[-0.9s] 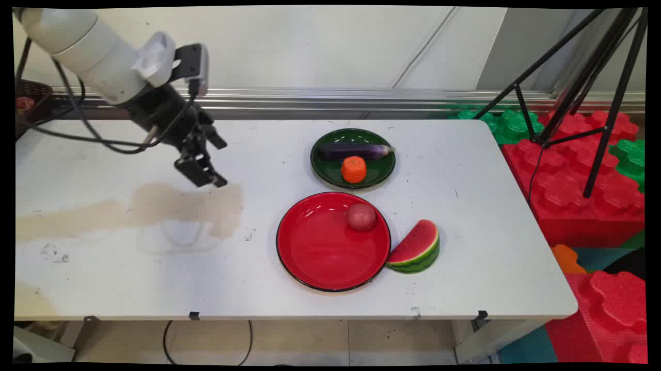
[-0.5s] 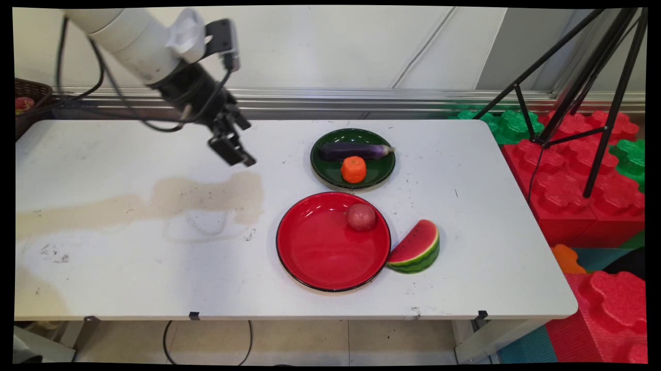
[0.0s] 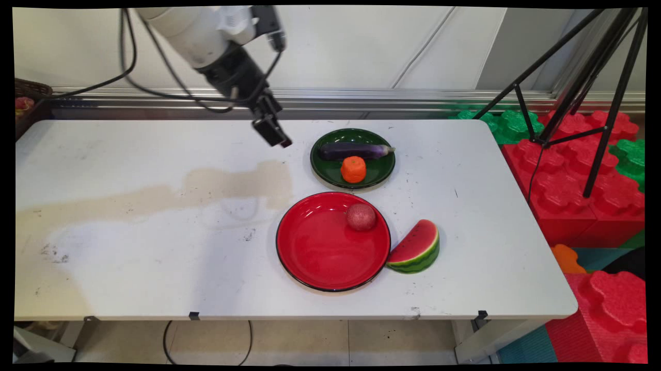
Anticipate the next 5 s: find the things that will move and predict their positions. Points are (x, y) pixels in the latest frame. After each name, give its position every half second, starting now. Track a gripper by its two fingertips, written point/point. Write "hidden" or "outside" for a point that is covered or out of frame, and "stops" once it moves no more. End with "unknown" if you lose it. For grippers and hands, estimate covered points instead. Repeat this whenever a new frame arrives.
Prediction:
purple eggplant: (354, 151) (354, 151) (354, 151) (354, 151) (354, 151) (354, 151) (354, 150) (350, 135) (328, 115) (297, 118) (270, 139)
black robot gripper: (286, 144)/(279, 110) (315, 134)/(307, 104) (332, 135)/(324, 109) (339, 145)/(334, 120) (342, 153)/(337, 129) (342, 155)/(340, 142) (342, 153)/(340, 142) (337, 139)/(335, 129) (315, 121)/(312, 110) (283, 125)/(281, 113) (257, 147)/(256, 135)

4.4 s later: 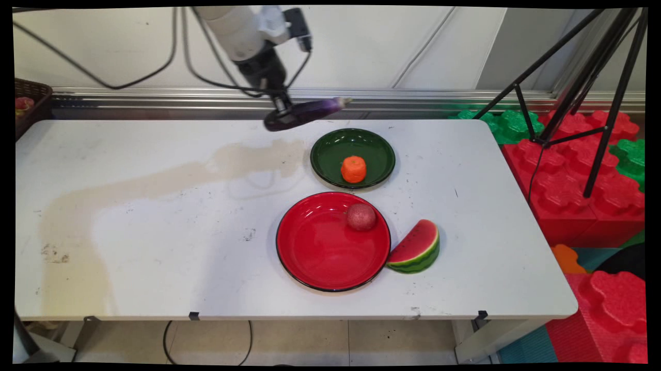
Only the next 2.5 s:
purple eggplant: (303, 113) (276, 135) (248, 156) (229, 176) (231, 198) (234, 211)
black robot gripper: (288, 121)/(286, 109) (263, 142)/(261, 130) (237, 164)/(237, 152) (218, 184)/(218, 172) (219, 207)/(219, 194) (222, 221)/(222, 207)

